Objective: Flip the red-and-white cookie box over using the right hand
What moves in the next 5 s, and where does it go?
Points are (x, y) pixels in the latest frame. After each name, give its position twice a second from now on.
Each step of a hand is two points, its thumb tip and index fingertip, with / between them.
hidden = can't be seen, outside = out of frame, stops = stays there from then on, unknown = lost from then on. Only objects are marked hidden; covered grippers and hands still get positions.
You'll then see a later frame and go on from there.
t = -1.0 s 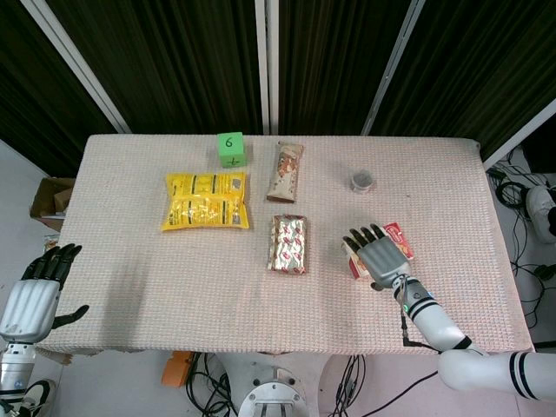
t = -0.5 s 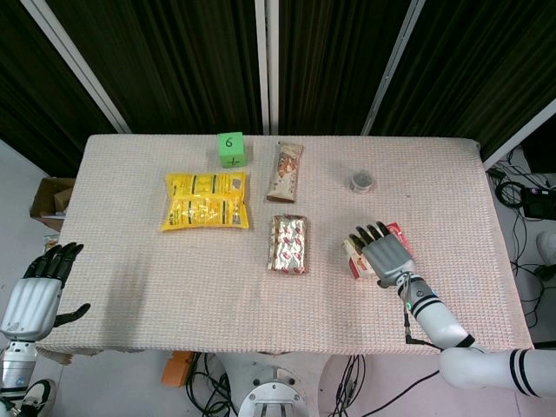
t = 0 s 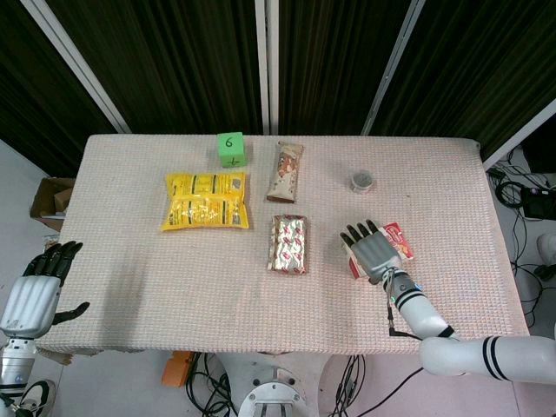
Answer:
red-and-white cookie box: (377, 251) (379, 251) (358, 248) (356, 238) (356, 244) (356, 250) stops
right robot hand: (369, 279)/(340, 234) (362, 276)/(332, 231) (347, 272)/(322, 220) (356, 257)/(349, 209) (358, 264)/(354, 216) (358, 267)/(354, 222) (363, 270)/(358, 220) (372, 273)/(370, 212) (384, 270)/(369, 206) (371, 271)/(352, 210) (364, 269)/(346, 210)

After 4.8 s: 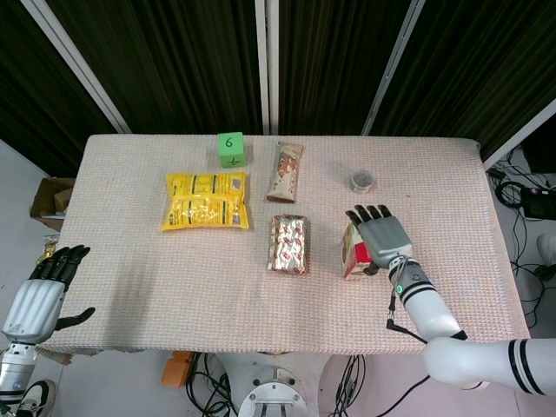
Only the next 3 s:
red-and-white cookie box: (359, 250) (360, 249) (355, 244) (350, 234) (363, 249) (372, 264) (380, 263)
left robot hand: (95, 308)/(90, 248) (93, 308)/(88, 248) (92, 309)/(88, 248) (95, 309)/(93, 249) (101, 308)/(100, 248) stops
right robot hand: (364, 270)/(346, 212) (363, 266)/(347, 208) (358, 262)/(346, 201) (360, 255)/(358, 197) (384, 266)/(387, 220) (394, 280)/(393, 235) (412, 283)/(406, 227)

